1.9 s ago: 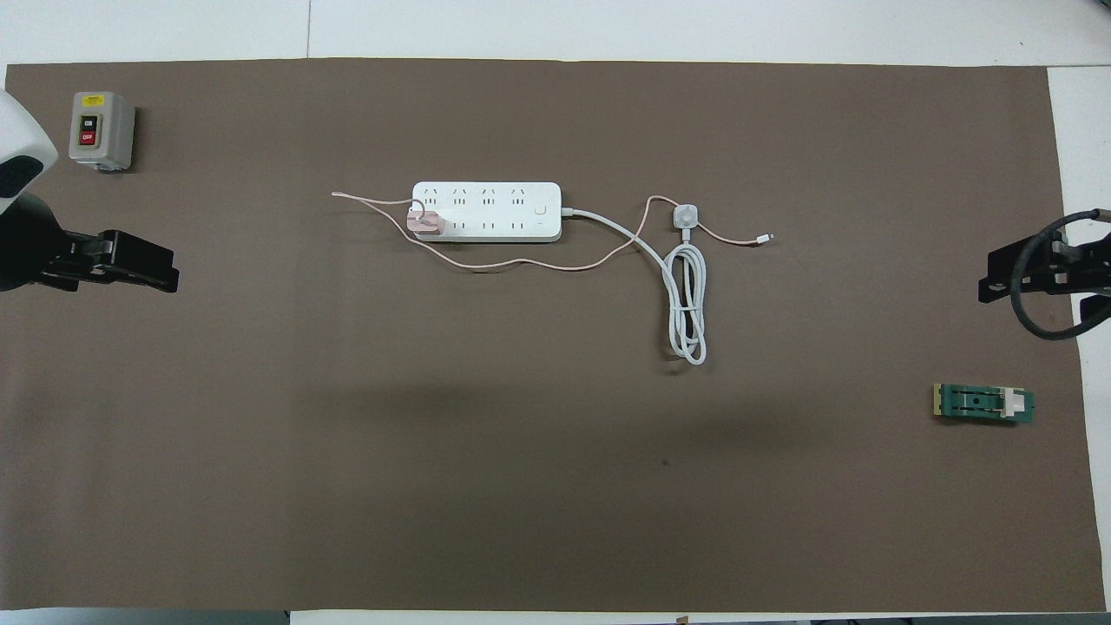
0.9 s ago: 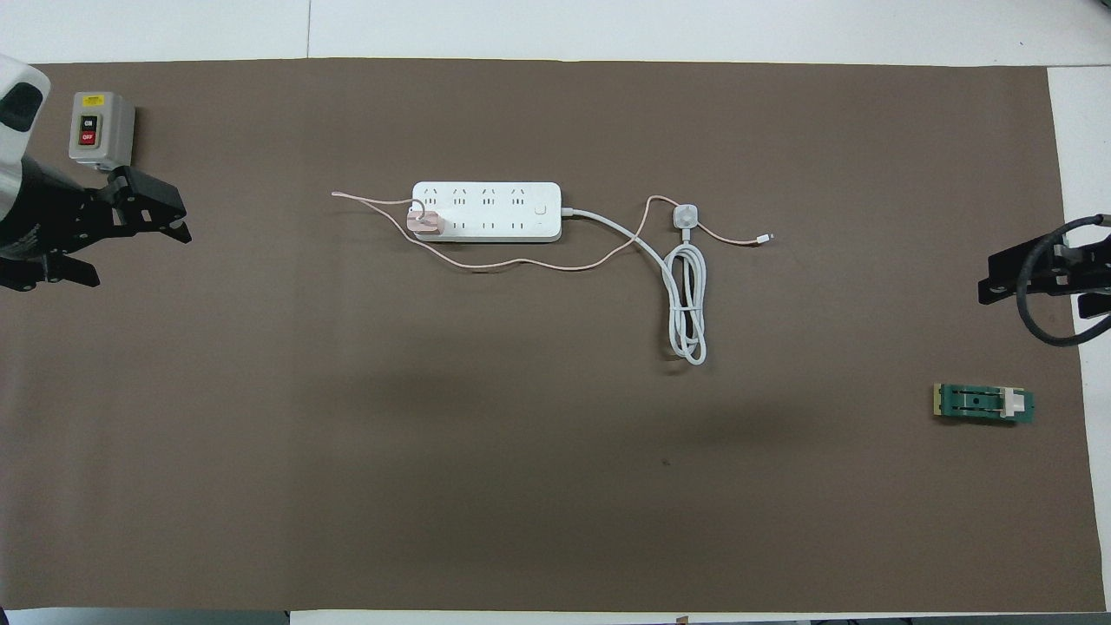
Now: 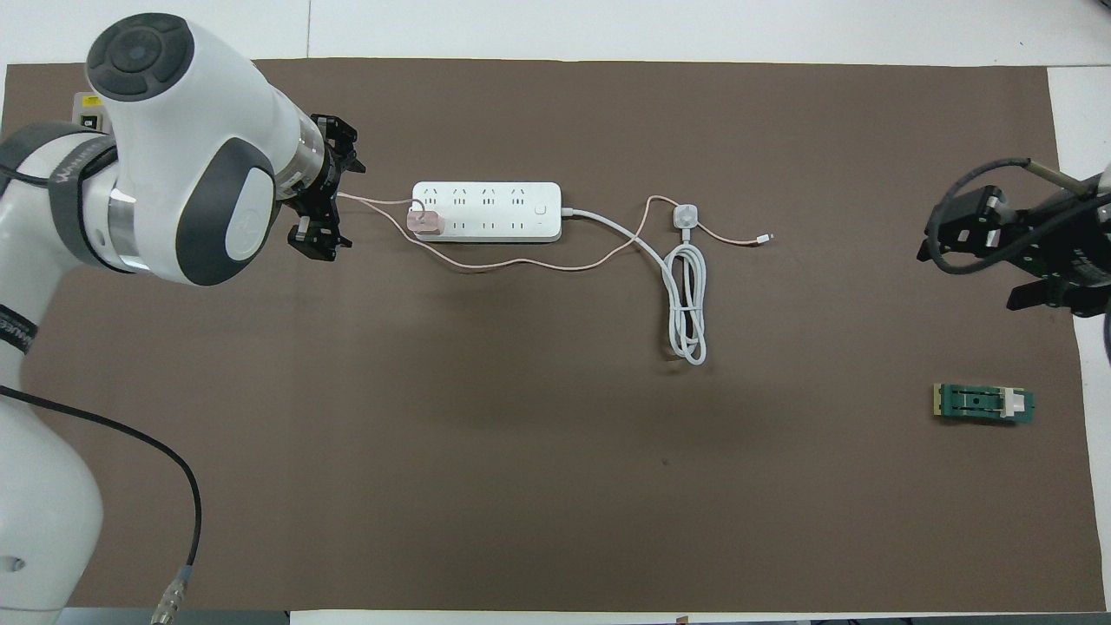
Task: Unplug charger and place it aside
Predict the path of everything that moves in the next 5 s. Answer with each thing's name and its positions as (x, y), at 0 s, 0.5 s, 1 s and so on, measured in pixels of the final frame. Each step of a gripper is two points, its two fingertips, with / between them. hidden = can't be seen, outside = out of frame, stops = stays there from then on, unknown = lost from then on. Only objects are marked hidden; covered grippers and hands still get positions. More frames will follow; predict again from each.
robot's left gripper: (354, 171)/(342, 239) (405, 185)/(404, 247) (425, 183)/(424, 244) (426, 181)/(426, 241) (427, 194)/(427, 241) (426, 210)/(426, 230) stops
robot's right gripper: (1011, 297)/(926, 253) (834, 285)/(787, 218) (717, 272)/(692, 203) (669, 247)/(651, 182) (639, 230)/(626, 167) (602, 221)/(595, 160) (555, 222)/(551, 163) (546, 225)/(542, 166) (544, 237)/(537, 180) (534, 249)/(522, 192) (536, 241)/(524, 184)

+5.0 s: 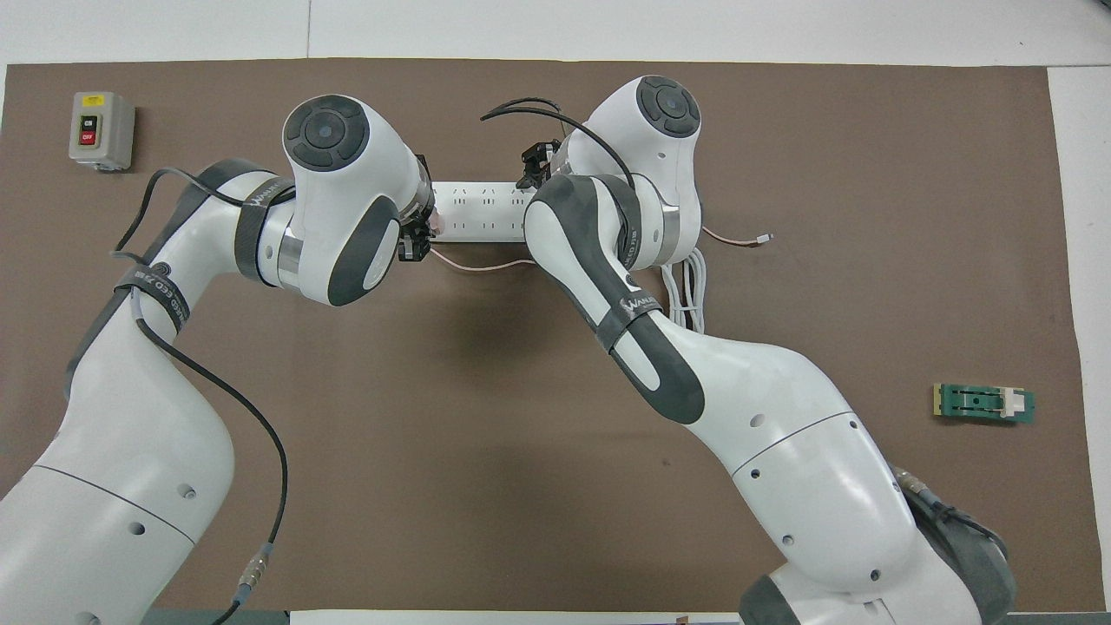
pink charger with cable: (425, 222) (425, 222) (422, 222) (411, 221) (398, 225) (328, 232) (224, 243) (177, 279) (216, 336) (242, 360) (237, 357)
robot's left gripper: (427, 211)/(427, 231) (427, 211)/(427, 231) (427, 210)/(426, 231) (409, 210)/(408, 231) (395, 231)/(385, 250) (301, 225)/(279, 240) (193, 240)/(167, 247) (169, 283)/(145, 286) (225, 334)/(203, 337) (261, 365)/(240, 368) (183, 363)/(121, 374)
robot's right gripper: (536, 240)/(524, 183) (542, 239)/(532, 182) (542, 239)/(534, 182) (541, 238)/(534, 183) (541, 238)/(534, 183) (543, 238)/(536, 181) (561, 227)/(554, 165) (571, 222)/(568, 157) (627, 220)/(612, 155) (756, 240)/(697, 198) (848, 231)/(772, 216)

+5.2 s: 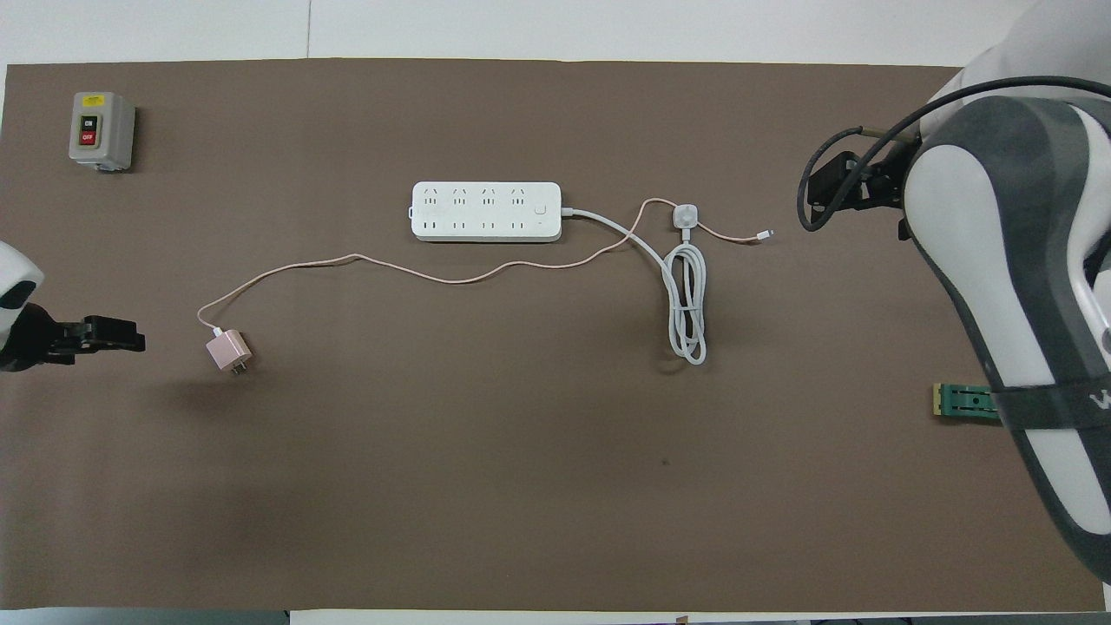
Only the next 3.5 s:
robot's left gripper: (136, 343)/(70, 357) (33, 282)/outside (18, 248)/outside (118, 266)/(22, 274) (154, 286)/(59, 287) (146, 288)/(49, 290) (159, 288)/(65, 291) (160, 289)/(66, 292)
robot's right gripper: (896, 230)/(816, 216) (985, 285)/(894, 274) (1017, 303)/(921, 301) (1031, 301)/(936, 295) (1054, 296)/(959, 287) stops

